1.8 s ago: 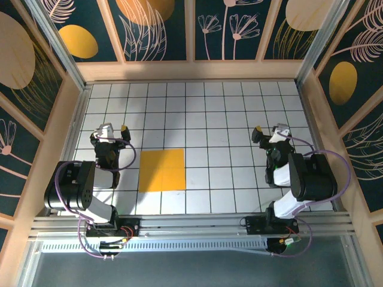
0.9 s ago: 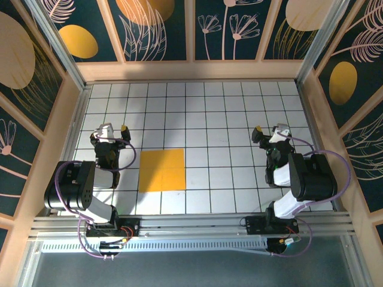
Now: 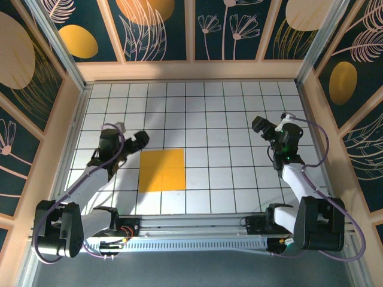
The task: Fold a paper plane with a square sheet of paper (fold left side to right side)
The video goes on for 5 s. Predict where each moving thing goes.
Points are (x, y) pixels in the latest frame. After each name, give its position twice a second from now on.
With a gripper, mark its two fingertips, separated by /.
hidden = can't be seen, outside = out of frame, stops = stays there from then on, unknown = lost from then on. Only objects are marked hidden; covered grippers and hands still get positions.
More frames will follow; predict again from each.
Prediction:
yellow square paper: (162, 170) (171, 163) (180, 155) (189, 146) (195, 139) (195, 139) (195, 139) (196, 139) (194, 138) (193, 138) (196, 131)
robot's left gripper: (130, 143)/(145, 135) (158, 167)/(164, 164) (173, 155)/(177, 152) (186, 138)/(190, 136) (190, 136)/(195, 133) (183, 130)/(188, 128) (179, 148)/(180, 148) (180, 149)/(181, 149) (180, 149)/(182, 148) (174, 143)/(179, 140) (158, 134)/(167, 130)
robot's right gripper: (258, 118)/(274, 126) (254, 122)/(269, 132) (255, 123)/(270, 132) (254, 124)/(269, 133) (248, 122)/(263, 130) (214, 120)/(232, 121) (198, 127)/(216, 124) (198, 129)/(214, 125) (194, 137)/(207, 133) (198, 135)/(202, 135) (199, 126)/(202, 126)

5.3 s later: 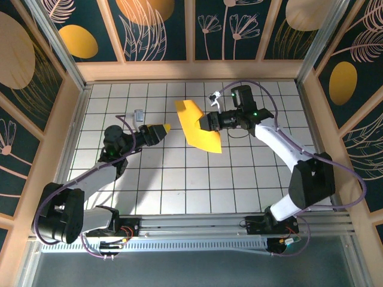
yellow square paper: (199, 127) (195, 128) (191, 128) (189, 136) (188, 147) (188, 148) (193, 147) (195, 146) stops
robot's left gripper: (162, 125)/(169, 126) (174, 126)/(177, 128) (177, 128)/(177, 128) (178, 142)/(178, 142) (174, 150)/(174, 150) (173, 146)/(179, 143) (181, 141)/(188, 138) (188, 143)/(196, 139) (191, 142)/(192, 142) (191, 142)/(191, 142) (187, 141)/(191, 140)
robot's right gripper: (195, 126)/(197, 125) (188, 127)/(189, 127) (195, 123)/(197, 122) (207, 126)/(213, 127) (209, 143)/(209, 143) (208, 147)/(208, 147) (208, 147)/(208, 147) (208, 147)/(208, 147) (205, 140)/(209, 142) (198, 140)/(203, 143) (200, 142)/(200, 142)

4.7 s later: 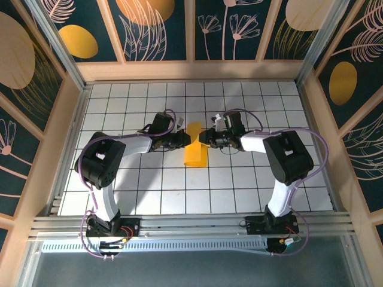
robot's left gripper: (191, 142)/(192, 142) (183, 137)/(189, 135) (183, 145)/(190, 143) (186, 146)/(191, 144) stops
robot's right gripper: (197, 140)/(200, 142) (202, 144)/(202, 144) (203, 146)/(203, 146) (204, 147)/(205, 147) (214, 136)/(220, 138) (217, 137)/(223, 139) (216, 137)/(223, 139) (215, 138)/(222, 140) (211, 144)/(216, 146) (209, 145)/(214, 147) (208, 146)/(213, 147)

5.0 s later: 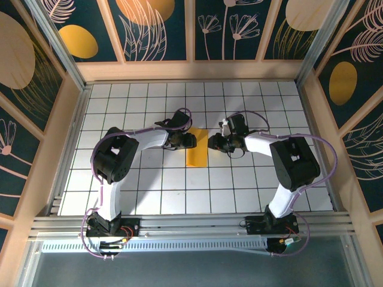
robot's left gripper: (186, 147)/(193, 146) (186, 147)/(193, 146) (186, 147)/(193, 146) (185, 146)/(194, 145) (175, 136)/(186, 135) (193, 144)/(195, 144) (190, 149)/(191, 149) (183, 149)/(183, 149) (188, 145)/(188, 145) (193, 149)/(193, 149) (193, 149)/(193, 149)
robot's right gripper: (208, 146)/(213, 147) (208, 145)/(213, 147) (204, 147)/(204, 147) stops

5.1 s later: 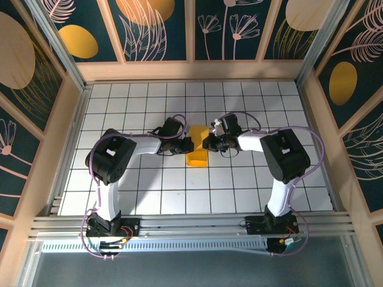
robot's left gripper: (193, 149)/(193, 149) (193, 149)/(193, 149) (191, 152)/(191, 152) (184, 160)/(185, 160) (188, 147)/(188, 147) (192, 156)/(192, 156) (190, 162)/(190, 162) (188, 166)/(188, 166) (188, 154)/(188, 154) (191, 155)/(191, 155) (192, 156)/(192, 156)

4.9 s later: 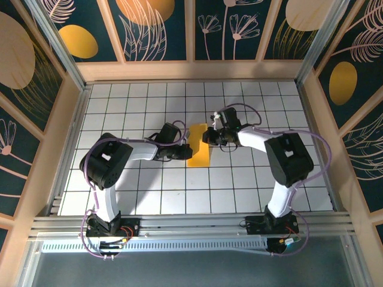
robot's left gripper: (192, 155)/(192, 155) (192, 157)/(192, 157) (198, 149)/(198, 149) (194, 148)/(194, 148) (193, 148)/(193, 148) (185, 139)/(185, 139) (184, 134)/(184, 134) (184, 129)/(184, 129) (172, 129)/(172, 129) (192, 144)/(192, 144) (192, 146)/(192, 146)
robot's right gripper: (203, 140)/(203, 140) (201, 160)/(201, 160) stops

